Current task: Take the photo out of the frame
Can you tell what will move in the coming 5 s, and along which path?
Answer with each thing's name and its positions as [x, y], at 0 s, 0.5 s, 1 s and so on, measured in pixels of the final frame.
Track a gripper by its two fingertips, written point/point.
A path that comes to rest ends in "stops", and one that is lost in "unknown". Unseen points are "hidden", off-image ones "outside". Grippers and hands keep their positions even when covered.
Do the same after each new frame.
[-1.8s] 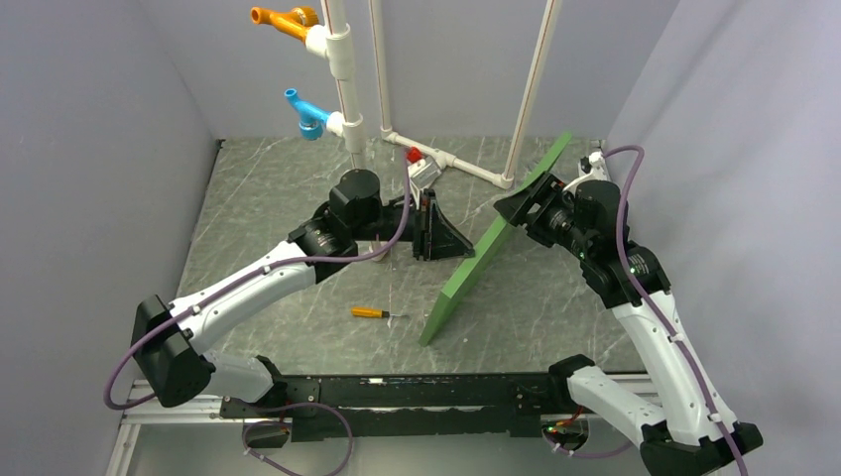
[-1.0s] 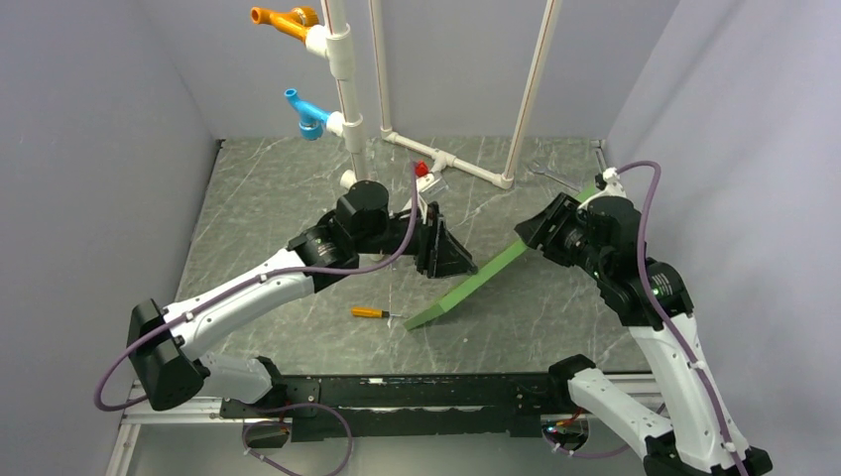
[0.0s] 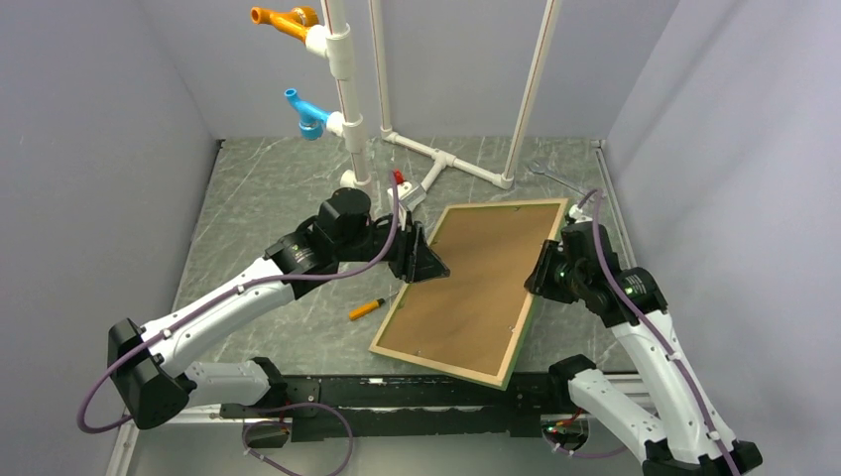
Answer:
wooden picture frame: [474, 289] [463, 292] [463, 292] [463, 292] [463, 292] [471, 278] [476, 273] stops
orange-handled screwdriver: [372, 306] [368, 301] [361, 293] hidden hidden hidden [360, 281] hidden [351, 285] [355, 288] [360, 290]
robot's left gripper: [441, 262]/[449, 272] [433, 266]/[441, 276] [424, 270]/[433, 281] [398, 300]/[413, 311] [369, 312]/[394, 319] [365, 305]/[390, 311] [360, 301]/[389, 307] [337, 287]/[370, 286] [345, 277]/[364, 278] [352, 283]/[371, 284] [360, 287]/[368, 287]
robot's right gripper: [528, 284]/[541, 287] [534, 280]/[543, 283] [536, 272]/[539, 272] [527, 276]/[550, 287] [531, 284]/[539, 289] [539, 285]/[542, 287] [544, 283]/[547, 285] [501, 254]/[535, 266] [472, 281]/[505, 288] stops

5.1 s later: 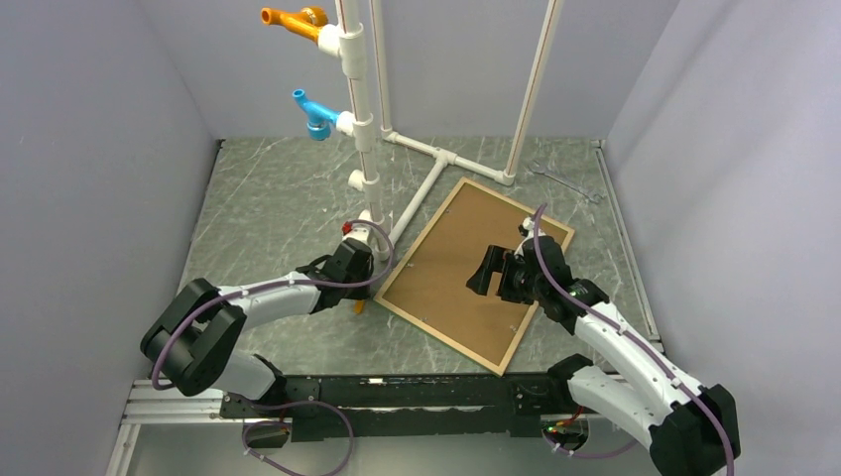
orange-handled screwdriver: [361, 291] [349, 295] [354, 292] [369, 316] hidden hidden hidden [409, 324] [409, 331] [412, 320] [418, 301]
robot's left gripper: [363, 287]/[367, 288] [349, 297]/[353, 297] [353, 278]/[356, 277] [375, 304]/[376, 301] [373, 299]/[373, 296] [373, 299]/[373, 295] [354, 289]/[369, 278] [393, 296]/[405, 321] [403, 316]/[412, 345] [410, 332]/[410, 334] [413, 314]/[414, 316]
robot's right gripper: [468, 283]/[501, 290] [456, 295]/[489, 299] [380, 331]/[413, 314] [361, 314]/[390, 297] [363, 316]/[385, 302] [377, 305]/[383, 302] [425, 295]/[431, 293] [415, 343]/[418, 339] [417, 344]/[419, 339] [418, 340]/[427, 324] [407, 303]/[421, 299]

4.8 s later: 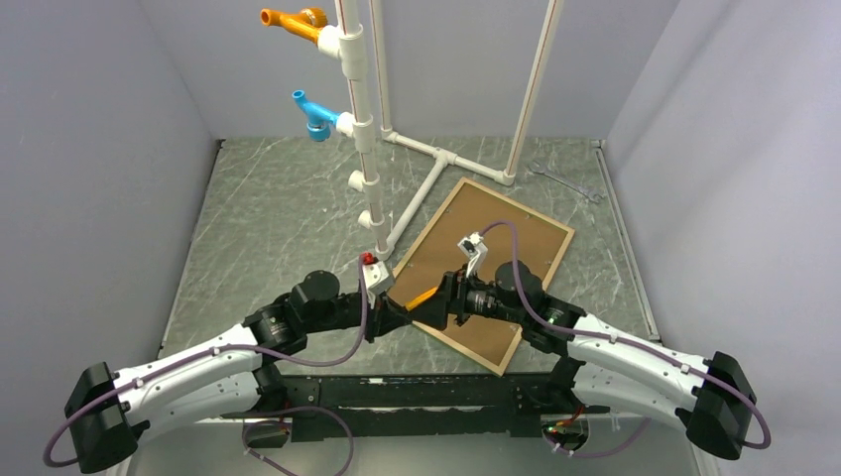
orange-handled screwdriver: [417, 302] [422, 299] [439, 293] hidden hidden [525, 299] [523, 302] [517, 305] [515, 306] [509, 312] [507, 315]
robot's left gripper: [411, 317]/[411, 318] [416, 311]/[417, 313] [407, 301]/[422, 320] [400, 309]/[422, 321] [430, 336]/[446, 347] [433, 337]/[449, 348] [434, 337]/[449, 347] [436, 340]/[450, 350] [445, 340]/[458, 349] [451, 342]/[463, 350] [443, 330]/[458, 343]
robot's right gripper: [408, 313]/[424, 304] [410, 291]/[420, 291] [419, 287]/[423, 287] [522, 274]/[529, 277] [527, 290]/[534, 292] [525, 298]/[532, 300] [524, 299]/[531, 302] [514, 302]/[521, 304] [512, 302]/[518, 305] [505, 307]/[511, 309] [501, 311]/[508, 314]

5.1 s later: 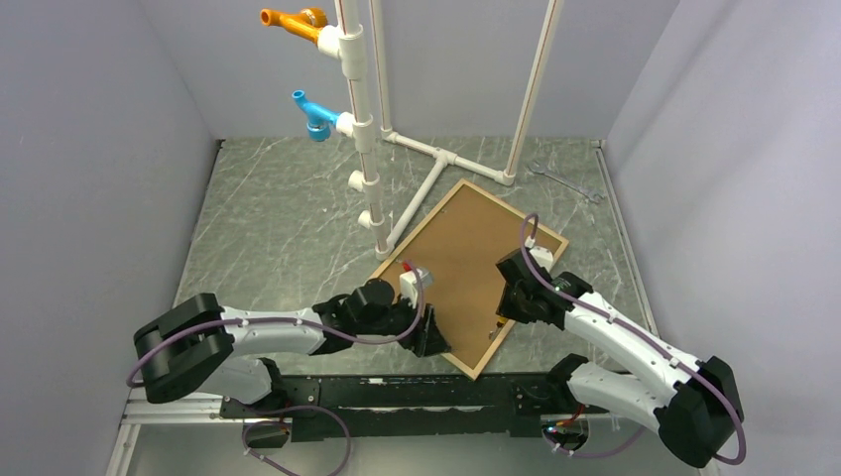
orange-handled screwdriver: [506, 316] [478, 298] hidden hidden hidden hidden hidden hidden hidden [429, 245] [423, 234]
robot's left gripper: [434, 334]/[450, 348] [388, 314]/[413, 322] [368, 316]/[380, 314] [376, 318]/[387, 315] [377, 318]/[387, 315] [378, 319]/[388, 316] [379, 320]/[389, 318] [380, 321]/[389, 318] [373, 320]/[388, 316] [364, 316]/[382, 311] [370, 314]/[386, 310]
robot's right gripper: [500, 310]/[507, 312] [437, 291]/[444, 290] [401, 289]/[407, 286] [399, 294]/[405, 290] [400, 291]/[407, 288] [403, 299]/[410, 296] [395, 294]/[402, 292] [401, 281]/[408, 279] [429, 246]/[435, 246] [419, 239]/[425, 239] [412, 229]/[417, 229]

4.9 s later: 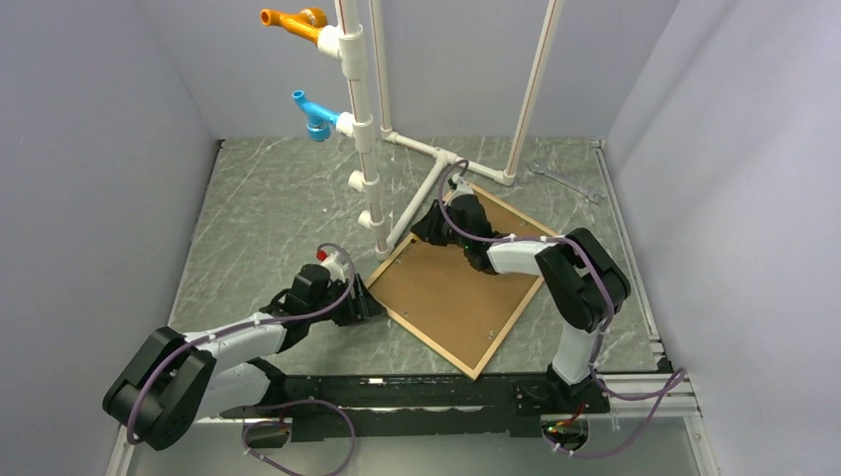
orange-handled screwdriver: [423, 234] [421, 235] [416, 241] [415, 251] [431, 250] [459, 240] [487, 229] [470, 192] [464, 189] [460, 190] [457, 192]
robot's left gripper: [370, 314]/[385, 310] [373, 312]/[388, 308] [373, 312]/[387, 308] [375, 312]/[388, 308] [374, 312]/[389, 308] [372, 312]/[389, 309] [374, 319]/[394, 315] [381, 314]/[401, 310] [385, 318]/[405, 313] stops
robot's right gripper: [412, 229]/[417, 229] [408, 229]/[412, 229] [404, 234]/[408, 235] [402, 238]/[406, 239] [411, 249]/[416, 249] [472, 236]/[478, 236] [482, 224]/[488, 226] [459, 181]/[464, 183] [449, 184]/[454, 186] [449, 186]/[453, 187] [448, 195]/[452, 195]

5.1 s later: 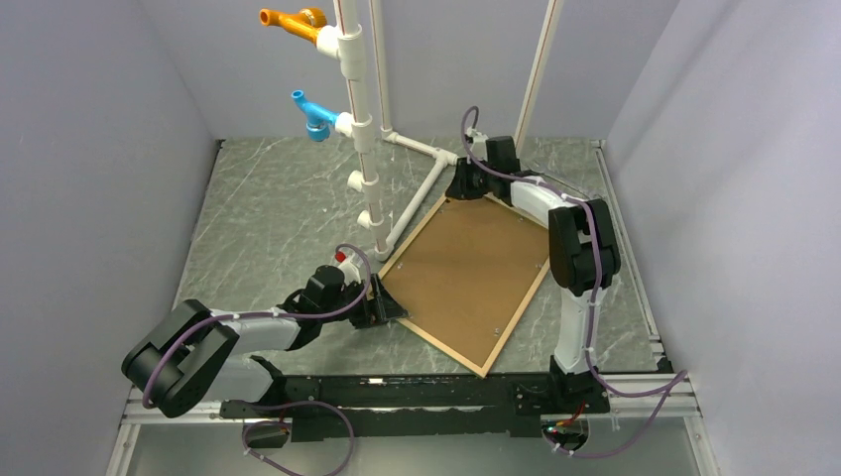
orange-handled screwdriver: [456, 193] [444, 197] [443, 212] hidden hidden hidden hidden hidden hidden hidden [445, 285]
robot's left gripper: [388, 318]/[406, 312] [387, 319]/[406, 313] [387, 319]/[406, 314] [387, 319]/[407, 314] [391, 321]/[408, 317] [415, 311]/[432, 317] [439, 335]/[456, 343] [440, 335]/[457, 343] [440, 334]/[458, 343] [426, 305]/[446, 322] [407, 305]/[430, 322]
robot's right gripper: [445, 195]/[449, 195] [435, 202]/[438, 200] [446, 223]/[451, 221] [527, 224]/[533, 226] [548, 238]/[554, 240] [541, 251]/[547, 253] [543, 253]/[549, 255] [547, 248]/[553, 251] [548, 248]/[553, 251] [484, 239]/[489, 240] [433, 279]/[436, 279]

